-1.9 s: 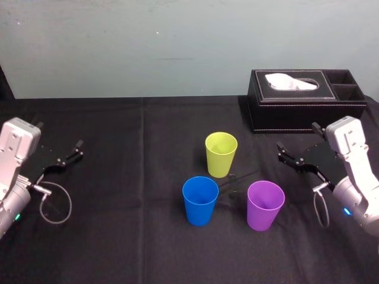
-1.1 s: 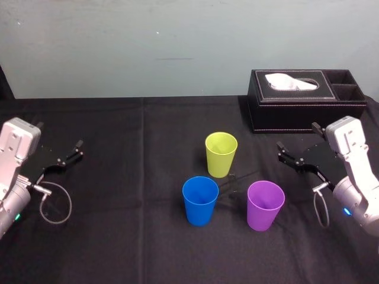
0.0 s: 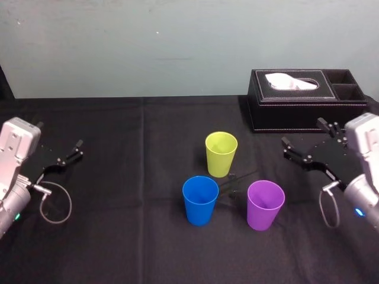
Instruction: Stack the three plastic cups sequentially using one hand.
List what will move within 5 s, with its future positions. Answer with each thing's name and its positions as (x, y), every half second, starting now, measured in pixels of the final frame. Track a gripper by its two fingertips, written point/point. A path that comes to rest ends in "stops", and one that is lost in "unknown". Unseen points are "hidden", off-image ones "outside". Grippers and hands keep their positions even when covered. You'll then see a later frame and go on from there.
robot's right gripper: (283, 136)/(316, 119) (296, 152)/(328, 133) (301, 185)/(326, 158) (293, 211)/(315, 182) (281, 224)/(301, 195) (270, 225)/(289, 198) (263, 220)/(281, 194) (252, 214)/(271, 188) (248, 208)/(267, 183) (250, 204)/(264, 186) (250, 204)/(264, 186)

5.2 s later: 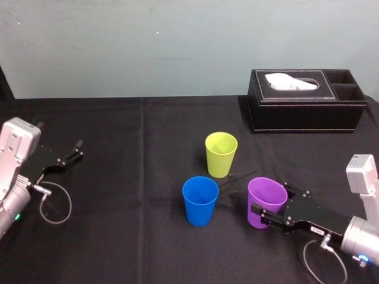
purple plastic cup: (266, 202) (267, 172) (263, 147) (251, 132) (239, 125) (229, 124) (223, 126) (221, 128) (221, 133) (221, 149) (221, 149)
robot's right gripper: (251, 202)/(265, 185) (257, 169)/(274, 153) (245, 145)/(263, 129) (234, 129)/(252, 114) (222, 121)/(240, 107) (212, 122)/(230, 106) (207, 125)/(225, 109) (205, 128)/(223, 113) (206, 127)/(223, 112) (203, 130)/(227, 110) (207, 135)/(231, 113)

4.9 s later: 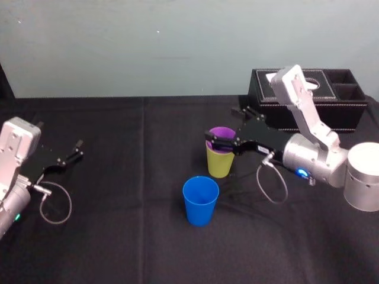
blue plastic cup: (200, 200) (200, 200) (200, 200) (200, 200) (200, 200) (200, 200) (200, 200) (200, 200) (200, 199) (201, 198) (207, 187)
robot's right gripper: (204, 132)/(229, 110) (219, 164)/(240, 137) (230, 198)/(247, 168) (221, 216)/(236, 185) (210, 221)/(225, 190) (203, 220)/(217, 190) (194, 215)/(209, 186) (186, 209)/(201, 181) (187, 206)/(199, 183) (188, 204)/(199, 184) (189, 197)/(202, 176)

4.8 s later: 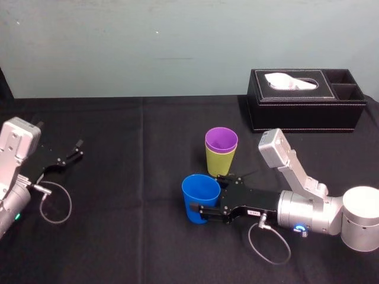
blue plastic cup: (201, 198) (216, 171) (230, 144) (239, 121) (233, 120) (229, 122) (225, 124) (224, 126) (223, 131) (223, 140) (222, 145)
robot's right gripper: (188, 203)/(199, 183) (197, 182)/(210, 161) (216, 147)/(231, 128) (224, 124)/(240, 106) (218, 120)/(235, 104) (213, 121)/(229, 106) (210, 125)/(226, 109) (210, 130)/(226, 114) (208, 132)/(228, 112) (208, 132)/(229, 111) (229, 125)/(252, 105)

